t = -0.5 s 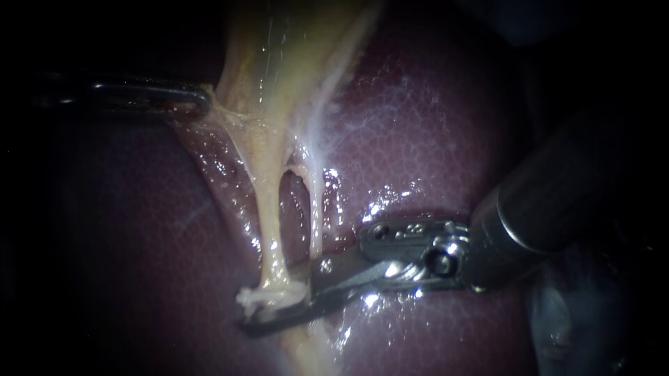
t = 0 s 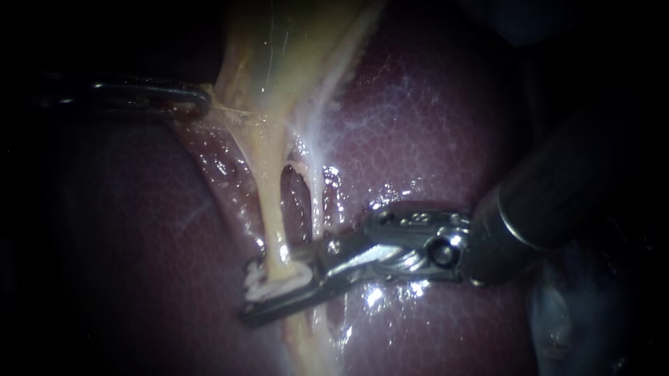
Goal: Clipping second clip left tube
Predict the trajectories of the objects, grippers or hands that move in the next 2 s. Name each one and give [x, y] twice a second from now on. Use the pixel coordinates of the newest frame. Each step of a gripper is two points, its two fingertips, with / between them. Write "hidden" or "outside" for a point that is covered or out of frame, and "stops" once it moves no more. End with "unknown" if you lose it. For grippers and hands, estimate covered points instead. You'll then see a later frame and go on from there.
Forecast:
white surgical clip: [277, 281] [284, 257] [279, 265] [275, 273] [271, 279]
right gripper: [247, 316]/[251, 272] [252, 282]/[252, 235] [243, 285]/[243, 248] [233, 287]/[233, 262] [226, 289]/[226, 273]

